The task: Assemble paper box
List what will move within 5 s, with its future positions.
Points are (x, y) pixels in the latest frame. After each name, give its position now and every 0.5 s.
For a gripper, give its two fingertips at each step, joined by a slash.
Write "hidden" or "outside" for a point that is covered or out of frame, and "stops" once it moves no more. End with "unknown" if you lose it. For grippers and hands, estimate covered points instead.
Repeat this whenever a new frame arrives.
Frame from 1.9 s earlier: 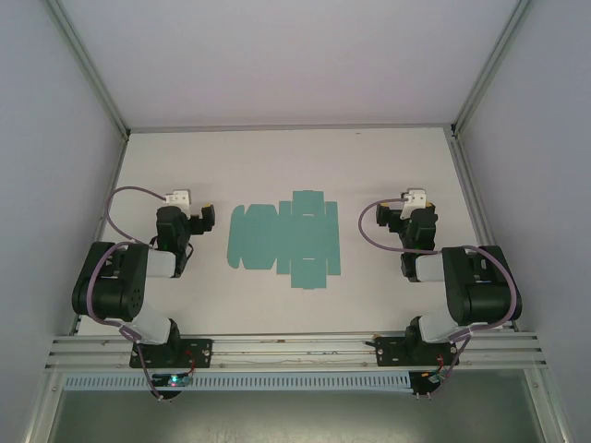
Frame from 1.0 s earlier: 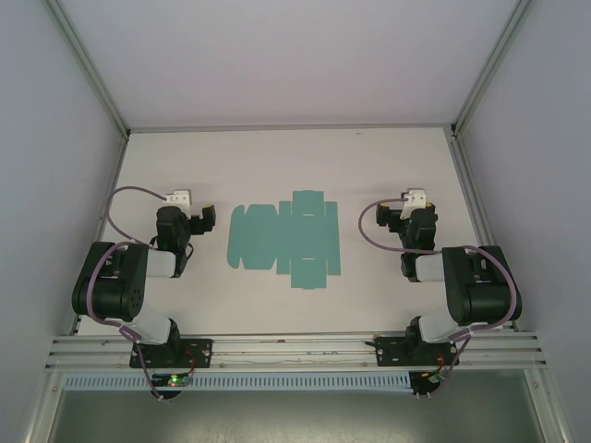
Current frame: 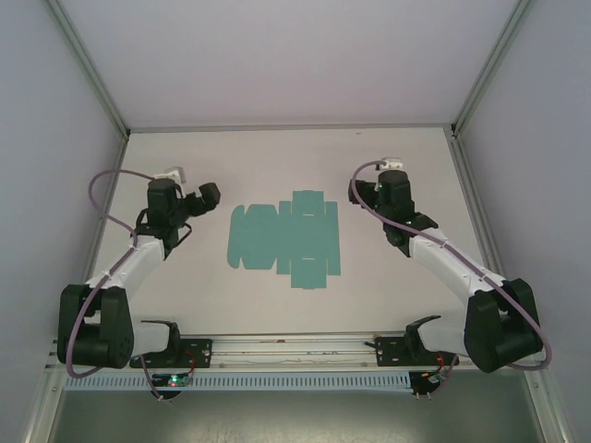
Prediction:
teal paper box blank: (287, 238) (287, 238) (292, 233) (296, 228) (300, 225) (298, 229) (296, 233) (300, 202) (301, 185) (300, 178) (299, 179)
robot's left gripper: (187, 196)/(214, 186) (228, 234)/(253, 223) (230, 234)/(255, 224) (237, 233)/(257, 219) (265, 208)/(274, 197) (265, 217)/(280, 210) (263, 222)/(263, 222) (265, 194)/(266, 194) (261, 192)/(261, 193) (258, 189)/(259, 189) (256, 189)/(256, 189)
robot's right gripper: (356, 180)/(384, 182) (324, 226)/(332, 227) (329, 229)/(336, 230) (326, 224)/(333, 224) (328, 218)/(334, 219) (322, 220)/(328, 221) (324, 225)/(337, 226) (347, 189)/(363, 189) (345, 193)/(356, 190) (351, 186)/(354, 184) (345, 191)/(346, 190)

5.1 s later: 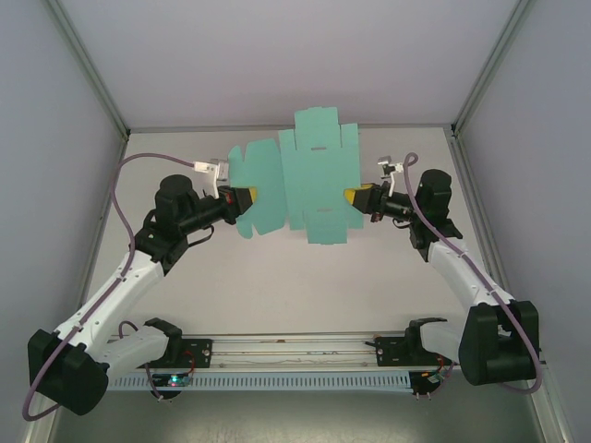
teal paper box blank: (299, 180) (292, 189) (296, 213) (302, 241) (297, 236) (294, 235) (294, 236) (295, 234) (293, 231) (290, 216) (294, 226)
robot's left gripper: (256, 190)/(256, 190) (253, 198)/(254, 198) (245, 233)/(250, 232) (231, 230)/(258, 221) (254, 192)/(278, 182) (266, 196)/(282, 188) (274, 198)/(283, 191) (279, 193)/(282, 189) (273, 198)/(282, 190) (217, 215)/(240, 201) (243, 211)/(257, 207)
robot's right gripper: (344, 192)/(344, 192) (338, 188)/(338, 187) (337, 192)/(337, 191) (316, 202)/(317, 202) (305, 197)/(305, 197) (304, 194)/(304, 194) (306, 195)/(306, 195) (309, 194)/(309, 194) (306, 195)/(306, 195) (323, 184)/(323, 184) (321, 188)/(321, 188)

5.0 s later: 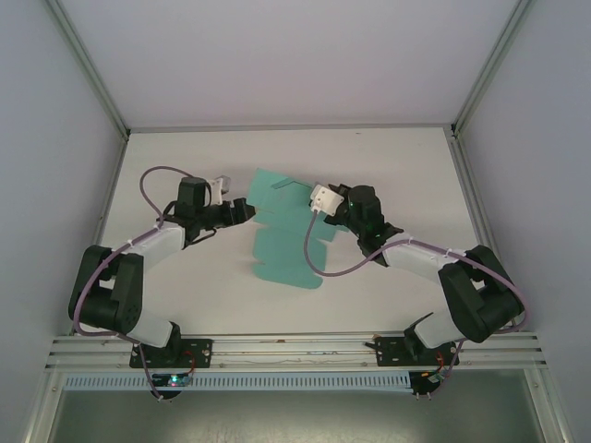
teal paper box blank: (294, 226) (290, 225) (290, 226) (287, 224) (288, 225) (289, 231) (290, 236) (293, 238) stops
robot's left gripper: (243, 211)/(257, 207) (260, 211)/(268, 209) (264, 214)/(271, 211) (262, 212)/(269, 211) (273, 212)/(276, 212) (271, 215)/(271, 215) (254, 229)/(269, 223) (219, 217)/(248, 210) (216, 185)/(242, 185) (234, 196)/(251, 199) (264, 212)/(274, 214)
robot's right gripper: (321, 188)/(321, 188) (322, 189)/(323, 188) (322, 188)/(322, 188) (320, 188)/(320, 188) (319, 191)/(320, 191) (310, 200)/(310, 200) (299, 206)/(299, 206) (299, 205)/(299, 204) (302, 201)/(302, 201) (302, 201)/(302, 201) (307, 204)/(307, 204)

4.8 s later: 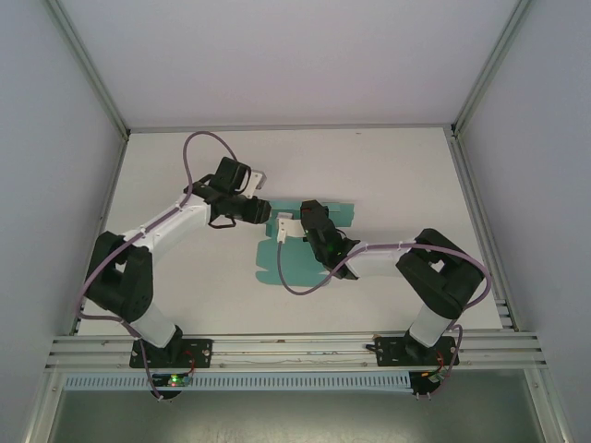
robot's left gripper: (257, 209)/(269, 212) (258, 206)/(271, 209) (230, 194)/(254, 207) (254, 209)/(260, 214) (263, 210)/(264, 210) (264, 213)/(275, 215) (248, 218)/(269, 222) (256, 215)/(257, 215) (253, 216)/(253, 216) (233, 206)/(262, 213) (206, 193)/(232, 189)
robot's right gripper: (304, 203)/(304, 202) (307, 203)/(307, 203) (305, 204)/(305, 203) (306, 204)/(306, 204) (304, 196)/(304, 196) (312, 200)/(312, 200) (311, 202)/(311, 201) (318, 203)/(318, 202) (324, 202)/(325, 202) (322, 195)/(322, 195) (319, 197)/(319, 197)

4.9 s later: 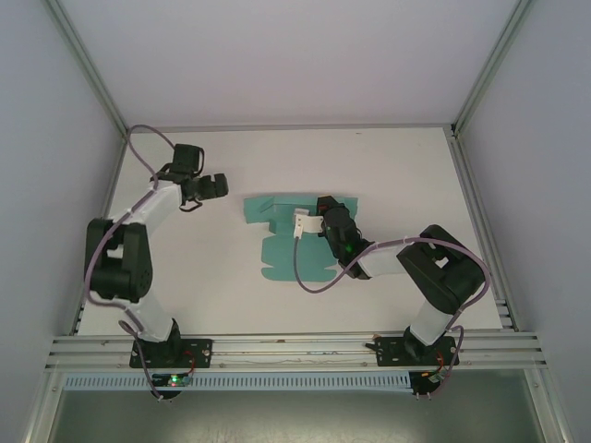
robot's left gripper: (192, 190)/(222, 184) (249, 217)/(265, 219) (256, 221)/(272, 227) (251, 214)/(267, 220) (243, 211)/(262, 217) (255, 212)/(271, 218) (270, 214)/(284, 221) (277, 222)/(288, 229) (280, 218)/(282, 219) (278, 213)/(281, 214) (280, 208)/(286, 211)
robot's right gripper: (319, 197)/(319, 197) (320, 197)/(320, 196) (320, 200)/(320, 200) (318, 198)/(318, 197) (319, 204)/(319, 204) (320, 204)/(320, 204) (322, 204)/(322, 204) (318, 211)/(318, 211) (320, 209)/(320, 209) stops

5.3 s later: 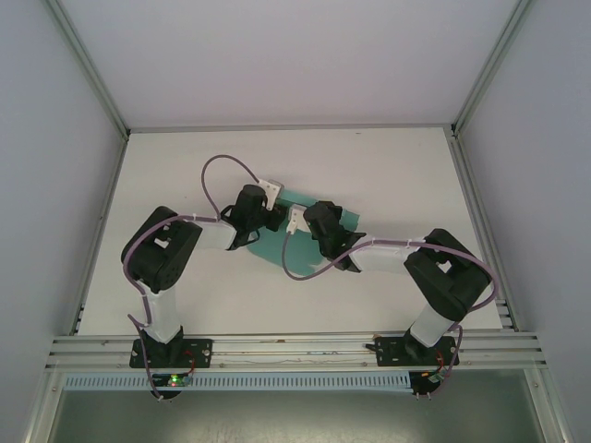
teal paper box blank: (297, 233) (299, 227) (300, 227) (293, 214) (290, 214) (286, 214) (284, 216) (283, 219) (283, 216) stops
robot's left gripper: (282, 204)/(287, 206) (286, 200)/(287, 200) (282, 202)/(283, 202) (277, 197)/(278, 197) (278, 195)/(279, 195) (276, 192)/(277, 191) (266, 194)/(274, 193) (263, 196)/(275, 195) (271, 195)/(272, 195) (261, 191)/(263, 191) (259, 192)/(260, 192)
robot's right gripper: (319, 206)/(319, 206) (318, 204)/(318, 204) (315, 217)/(329, 197) (324, 205)/(347, 192) (321, 195)/(322, 195) (321, 195)/(322, 195) (312, 201)/(312, 201) (312, 203)/(313, 202) (312, 203)/(314, 202) (323, 182)/(352, 167) (310, 180)/(337, 167)

